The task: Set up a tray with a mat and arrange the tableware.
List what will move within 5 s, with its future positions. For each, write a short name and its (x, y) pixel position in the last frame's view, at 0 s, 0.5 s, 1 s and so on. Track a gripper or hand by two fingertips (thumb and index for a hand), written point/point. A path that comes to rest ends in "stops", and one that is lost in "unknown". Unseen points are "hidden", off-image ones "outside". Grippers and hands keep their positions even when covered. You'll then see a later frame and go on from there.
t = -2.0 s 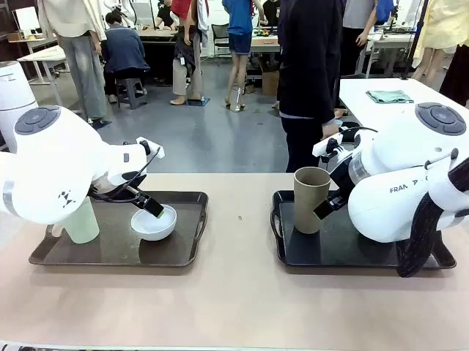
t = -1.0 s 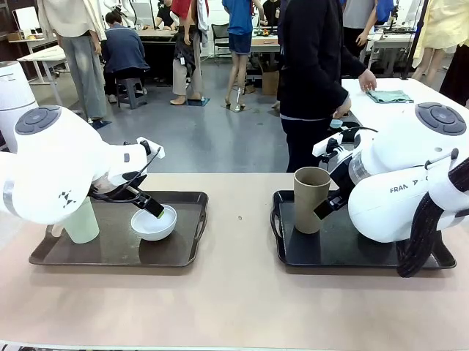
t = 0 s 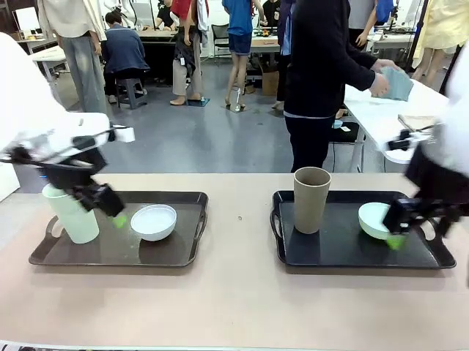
teal cloth mat: (394, 83) (382, 48) (357, 45) (307, 56) (264, 67) (218, 78) (173, 88) (145, 100) (128, 113) (119, 118) (107, 118)
hand on the left: (387, 82)/(388, 90) (380, 44)/(379, 59) (346, 39)/(342, 51) (302, 47)/(291, 58) (262, 55)/(252, 65) (215, 66)/(206, 75) (168, 77)/(161, 85) (138, 90)/(132, 98) (121, 105)/(114, 112) (111, 110)/(103, 119) (97, 110)/(88, 119)
hand on the right: (388, 69)/(402, 70) (374, 34)/(388, 34) (362, 36)/(368, 41) (320, 46)/(319, 61) (276, 55)/(280, 62) (231, 63)/(236, 70) (186, 71)/(191, 79) (157, 81)/(163, 88) (138, 91)/(145, 99) (123, 94)/(132, 102) (116, 95)/(123, 103)
robot's left gripper: (126, 220)/(99, 205) (125, 220)/(99, 209) (78, 189)/(83, 199) (83, 151)/(108, 173) (80, 155)/(105, 176) stops
robot's right gripper: (427, 234)/(383, 244) (430, 241)/(389, 249) outside outside outside stops

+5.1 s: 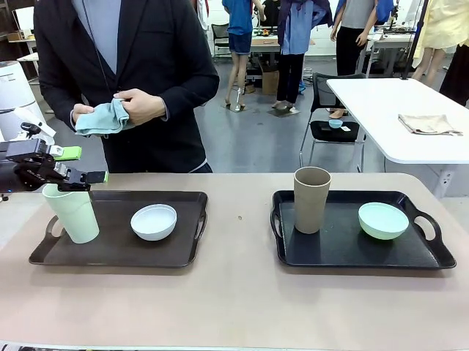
teal cloth mat: (104, 118) (107, 109) (109, 100) (114, 100) (120, 105) (116, 103) (115, 111) (120, 103) (121, 96) (108, 95) (95, 94)
hand on the left: (94, 110)/(85, 118) (101, 93)/(89, 95) (109, 76)/(94, 72) (114, 67)/(101, 67) (117, 63)/(111, 73) (113, 61)/(105, 69) (111, 69)/(107, 76) (96, 61)/(97, 70) (81, 52)/(86, 61) (67, 34)/(70, 44) (54, 16)/(55, 26)
hand on the right: (114, 95)/(122, 104) (119, 85)/(123, 94) (123, 74)/(125, 85) (121, 67)/(122, 81) (114, 61)/(116, 80) (115, 63)/(112, 74) (122, 67)/(114, 76) (131, 67)/(126, 76) (139, 68)/(135, 78) (137, 76)/(134, 86) (136, 84)/(133, 95)
robot's left gripper: (80, 156)/(105, 177) (80, 156)/(105, 177) (62, 161)/(91, 170) outside outside outside/(17, 127) (31, 186)/(46, 153) (24, 192)/(43, 162) (15, 198)/(39, 172) (20, 200)/(42, 175) (41, 208)/(60, 187)
robot's right gripper: outside outside outside (361, 106)/(334, 55) (335, 98)/(301, 52) (291, 119)/(250, 92) (254, 129)/(211, 116) (248, 137)/(207, 124) (206, 157)/(167, 148) (204, 168)/(166, 161) (201, 192)/(165, 192)

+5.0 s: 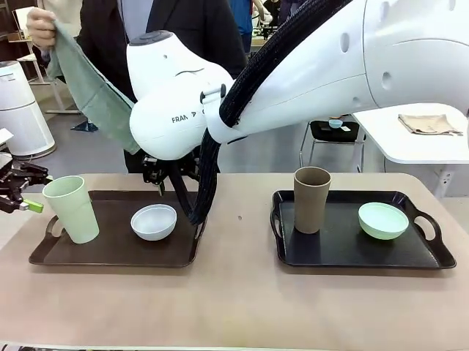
light green cup: (73, 209) (74, 209) (75, 210) (75, 209) (75, 209) (70, 204) (59, 191) (48, 178) (21, 136) (27, 147) (26, 146)
white bowl: (154, 222) (154, 222) (154, 222) (154, 223) (153, 223) (151, 216) (144, 199) (138, 181) (135, 123) stops
teal cloth mat: (95, 94) (90, 99) (116, 100) (116, 105) (116, 110) (101, 105) (101, 111) (101, 117) (128, 105) (130, 101) (128, 178)
hand on the left: (54, 16)/(55, 26) (87, 21)/(87, 30) (95, 35)/(84, 39) (88, 40)/(81, 46) (82, 46)/(78, 53) (66, 41)/(62, 49) (83, 39)/(79, 47) (101, 37)/(97, 45) (106, 65)/(107, 75) (61, 61)/(62, 73) (37, 176)/(34, 187)
hand on the right: (136, 84)/(133, 95) (107, 34)/(94, 45) (102, 32)/(95, 39) (106, 40)/(98, 48) (109, 48)/(102, 56) (131, 57)/(124, 65) (128, 58)/(119, 65) (125, 59)/(115, 66) (123, 34)/(119, 42) outside (194, 182)/(191, 192)
robot's left gripper: (41, 208)/(60, 187) (49, 217)/(69, 196) (60, 217)/(78, 192) (69, 225)/(88, 201) (86, 219)/(89, 215) (80, 222)/(90, 209) (74, 226)/(91, 205) (51, 200)/(72, 177) (12, 156)/(37, 132) (21, 168)/(46, 145) (21, 167)/(46, 144)
robot's right gripper: (201, 192)/(165, 192) (200, 200)/(165, 200) (195, 212)/(161, 213) (190, 220)/(157, 221) (175, 228)/(170, 228) (177, 227)/(167, 227) (172, 223)/(170, 223) (164, 189)/(163, 189) (168, 129)/(166, 129) (164, 135)/(161, 135) (163, 133)/(161, 132)

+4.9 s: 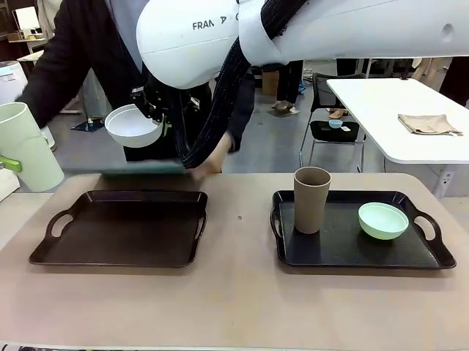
light green cup: (26, 146) (26, 146) (26, 146) (26, 146) (26, 146) (26, 146) (41, 158) (66, 177) (81, 192) (84, 201) (87, 206)
white bowl: (134, 126) (134, 126) (134, 126) (134, 126) (134, 126) (134, 126) (141, 142) (153, 169) (159, 191) (154, 206) (152, 217)
teal cloth mat: (128, 169) (124, 208) (118, 231) (119, 240) stops
hand on the left: (35, 161)/(33, 173) (37, 227)/(34, 236) (23, 245)/(22, 255) (30, 218)/(20, 231) (23, 184)/(18, 195) (43, 159)/(37, 168) (81, 158)/(73, 167) (118, 168)/(111, 177) (140, 173)/(134, 183) outside outside
hand on the right: (196, 168)/(193, 179) (185, 228)/(183, 239) (185, 244)/(185, 256) (201, 200)/(203, 210) (191, 154)/(193, 165) (188, 139)/(191, 148) (199, 146)/(201, 155) (216, 155)/(216, 164) (226, 161)/(225, 170) outside outside
robot's left gripper: (21, 167)/(46, 144) (21, 167)/(46, 144) (21, 167)/(46, 144) (21, 167)/(46, 144) (21, 167)/(46, 144) (21, 167)/(46, 144) (22, 168)/(47, 145) (66, 201)/(84, 178) (82, 207)/(99, 186) (84, 219)/(100, 199) (85, 224)/(104, 202)
robot's right gripper: (163, 133)/(161, 132) (163, 133)/(161, 132) (163, 133)/(161, 132) (163, 133)/(161, 132) (163, 133)/(161, 132) (163, 133)/(161, 132) (164, 134)/(162, 134) (184, 173)/(182, 172) (182, 191)/(181, 190) (175, 211)/(173, 211) (182, 221)/(168, 220)

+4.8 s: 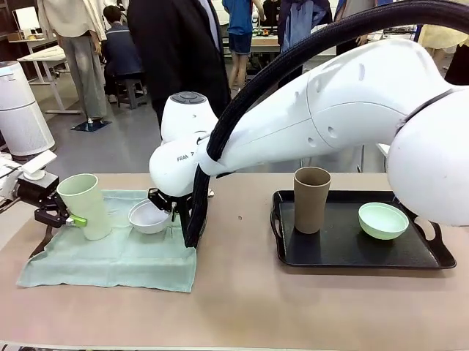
robot's left gripper: (86, 223)/(102, 203) (84, 225)/(104, 202) (77, 225)/(96, 203) (46, 204)/(62, 185) (45, 164)/(39, 143) (58, 168)/(47, 147) (57, 167)/(47, 147) (62, 170)/(50, 151) (69, 150)/(50, 149) (74, 137)/(60, 148) (73, 104)/(68, 130)
robot's right gripper: (173, 219)/(171, 219) (190, 221)/(163, 219) (190, 216)/(161, 214) (203, 208)/(167, 206) (234, 202)/(193, 201) (251, 202)/(207, 201) (247, 203)/(204, 203) (251, 199)/(208, 197) (315, 172)/(274, 153) stops

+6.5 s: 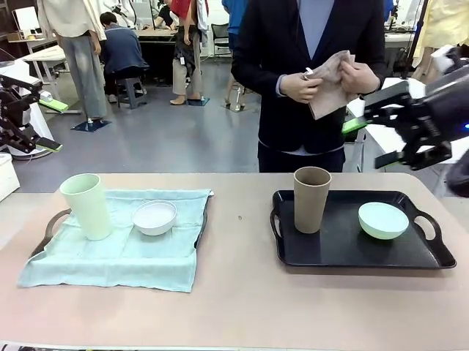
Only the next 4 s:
beige cloth mat: (331, 86) (349, 93) (368, 100) (387, 108) (380, 109) (359, 108) (353, 109) (351, 112) (350, 113)
hand on the left: (314, 75)/(322, 81) (330, 78)/(340, 86) (347, 82)/(358, 91) (364, 86)/(377, 96) (356, 86)/(368, 96) (336, 86)/(348, 96) (333, 94)/(339, 106) (334, 104)/(333, 118) (335, 110)/(330, 125)
hand on the right: (353, 64)/(341, 63) (375, 71)/(363, 71) (398, 78)/(384, 78) (421, 86)/(405, 86) (415, 87)/(401, 87) (396, 83)/(384, 86) (383, 77)/(375, 84) (371, 71)/(368, 82) (363, 67)/(364, 80)
robot's left gripper: (64, 112)/(60, 148) (64, 112)/(60, 148) (64, 112)/(59, 148) (64, 112)/(59, 148) (64, 112)/(59, 148) (64, 112)/(59, 148) (66, 112)/(61, 147) (134, 108)/(126, 126) (185, 159)/(179, 153)
robot's right gripper: (378, 165)/(350, 132) (386, 175)/(360, 139) outside/(462, 130) outside/(461, 136) outside/(461, 135) outside/(462, 136) outside/(464, 138) outside outside/(454, 154)

